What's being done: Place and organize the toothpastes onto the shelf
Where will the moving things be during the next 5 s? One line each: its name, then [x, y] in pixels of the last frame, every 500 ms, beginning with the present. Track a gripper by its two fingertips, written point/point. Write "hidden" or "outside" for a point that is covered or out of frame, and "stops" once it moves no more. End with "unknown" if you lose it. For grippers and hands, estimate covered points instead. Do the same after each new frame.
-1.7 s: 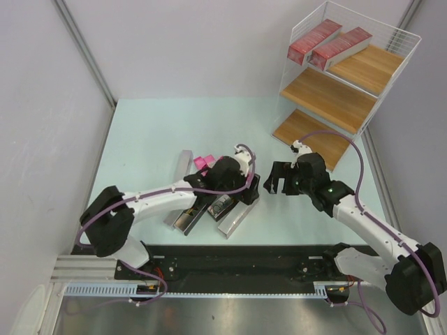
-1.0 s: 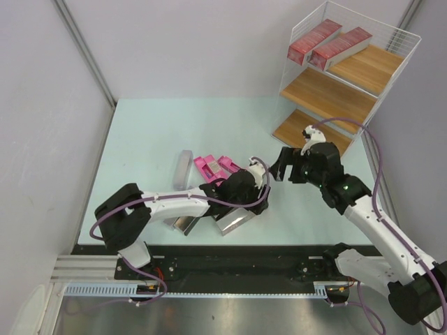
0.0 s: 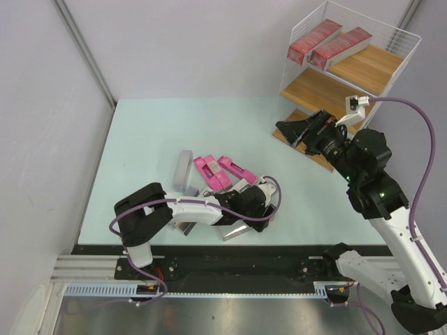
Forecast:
red and silver 3D toothpaste box: [247, 223] [247, 224] [245, 214] [242, 187] [249, 174] [253, 176] [253, 196] [228, 239] stops
robot's left gripper: [255, 215]/[268, 225] [254, 215]/[267, 225] [247, 212]/[252, 217] [249, 174]/[254, 177] [265, 167]/[267, 171] [271, 170]/[272, 175] [267, 164]/[271, 180] [251, 161]/[262, 176] [225, 196]/[244, 208] [218, 226]/[237, 240] [227, 239]/[238, 247]
robot's right gripper: [278, 123]/[295, 128] [273, 141]/[293, 146] [278, 158]/[299, 162] [270, 163]/[282, 159] [265, 165]/[272, 154] [264, 169]/[267, 160] [266, 173]/[268, 166] [272, 160]/[274, 158] [277, 157]/[286, 155] [277, 158]/[288, 157] [278, 160]/[288, 160]

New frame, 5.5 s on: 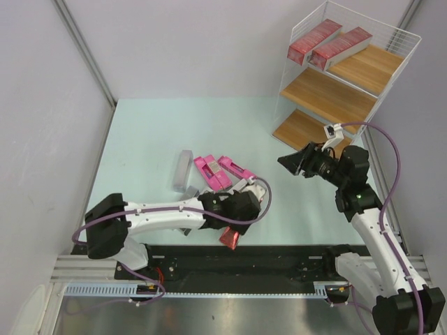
red and silver 3D toothpaste box: [242, 219] [262, 172] [267, 167] [272, 160] [289, 131] [303, 108] [303, 105] [305, 107] [306, 106] [309, 96] [323, 86]
robot's left gripper: [235, 216]/[246, 225] [260, 164]/[272, 172] [266, 160]/[277, 170] [258, 141]/[281, 158] [245, 115]/[259, 123] [262, 123]/[265, 134] [284, 132]/[285, 139] [285, 130]/[284, 135] [284, 128]/[283, 132] [286, 117]/[287, 120] [308, 102]/[310, 104]
robot's right gripper: [279, 158]/[290, 158] [283, 146]/[290, 147] [279, 146]/[283, 147] [284, 143]/[287, 144] [307, 118]/[309, 118] [323, 93]/[324, 92] [323, 92]/[324, 91] [324, 93]/[325, 91] [323, 95]/[331, 92] [328, 123]/[349, 130] [331, 138]/[353, 149]

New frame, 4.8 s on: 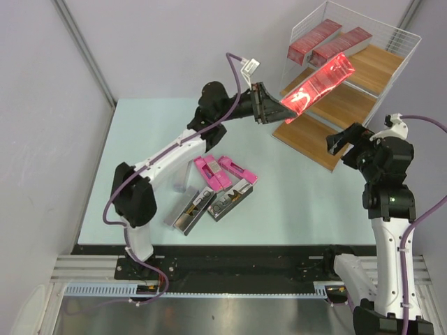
red and silver 3D toothpaste box: [317, 88] [334, 81] [344, 74] [341, 73] [326, 147] [325, 167] [326, 167] [329, 167] [314, 161] [291, 151] [269, 126]
robot's left gripper: [295, 112]/[297, 114] [324, 93]/[326, 94] [324, 99]/[327, 97] [328, 94]/[333, 90] [332, 93]/[337, 90] [313, 129]/[325, 129] [318, 159]/[333, 170] [321, 159]/[338, 169] [329, 163]/[331, 164] [287, 140]/[290, 142] [268, 118]/[268, 121]
robot's right gripper: [329, 137]/[351, 148] [336, 138]/[358, 149] [337, 103]/[357, 113] [334, 105]/[339, 107] [313, 111]/[314, 111] [323, 121]/[326, 121] [323, 124]/[340, 127] [326, 123]/[343, 127] [326, 124]/[343, 127] [309, 128]/[327, 127] [270, 154]/[282, 142]

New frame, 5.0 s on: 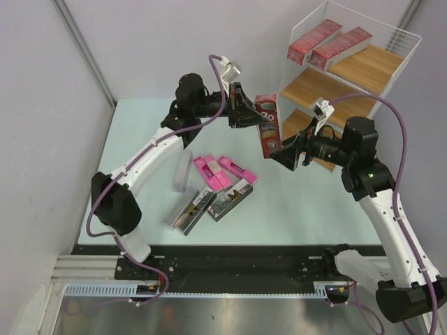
red and silver 3D toothpaste box: [269, 126] [266, 139] [268, 131] [273, 116] [288, 90] [325, 54] [364, 43] [375, 41] [361, 50] [355, 53] [353, 53]
robot's left gripper: [268, 118]/[269, 120] [266, 128]/[265, 131] [268, 120]/[265, 124] [262, 103]/[257, 114] [221, 97]/[243, 96] [221, 105]/[248, 109] [226, 111]/[252, 117] [229, 113]/[255, 120] [230, 114]/[256, 121] [236, 111]/[262, 118] [236, 111]/[262, 119]
robot's right gripper: [270, 154]/[282, 142] [268, 155]/[281, 142] [269, 152]/[272, 147] [269, 146]/[274, 143] [283, 109]/[289, 108] [307, 78]/[313, 79] [352, 61]/[356, 65] [357, 56]/[359, 61] [356, 48]/[362, 61] [348, 48]/[358, 61] [334, 45]/[353, 58]

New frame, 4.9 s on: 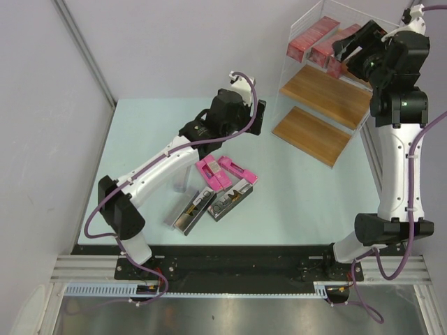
red and silver 3D toothpaste box: [353, 53] [353, 52] [354, 48] [345, 46] [345, 46] [350, 48] [356, 50] [359, 53] [353, 49] stops
red toothpaste box: [337, 45] [337, 45] [336, 45] [328, 42] stops
robot's left gripper: [236, 111]/[262, 119] [236, 111]/[261, 119] [236, 111]/[261, 119] [234, 111]/[260, 119] [234, 113]/[259, 121] [234, 113]/[259, 121] [234, 113]/[259, 121] [234, 115]/[259, 123] [233, 116]/[258, 124] [251, 113]/[273, 123] [319, 88]/[323, 92]
robot's right gripper: [336, 44]/[353, 56] [340, 47]/[363, 62] [346, 40]/[367, 56] [330, 38]/[350, 52] [332, 39]/[353, 52] [338, 45]/[352, 52] [353, 52]/[365, 60] [360, 59]/[368, 69] [351, 58]/[357, 70] stops

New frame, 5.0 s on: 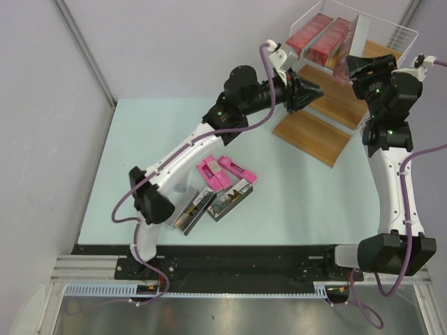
red and silver 3D toothpaste box: [351, 49] [352, 49] [352, 48] [353, 49] [358, 56] stops
robot's left gripper: [319, 88]/[323, 92] [322, 105]/[326, 109] [305, 128]/[308, 132] [292, 136]/[296, 142] [289, 139]/[293, 146] [287, 140]/[291, 148] [286, 142]/[291, 151] [278, 137]/[291, 156] [237, 119]/[256, 130] [207, 140]/[229, 146] [228, 174]/[246, 185]
robot's right gripper: [350, 58]/[354, 70] [354, 56]/[357, 70] [359, 56]/[359, 67] [360, 56]/[359, 66] [362, 57]/[361, 72] [363, 51]/[362, 73] [365, 57]/[367, 83] [368, 65]/[375, 89] [312, 93]/[332, 107] [256, 161]/[280, 164] [265, 182]/[286, 187]

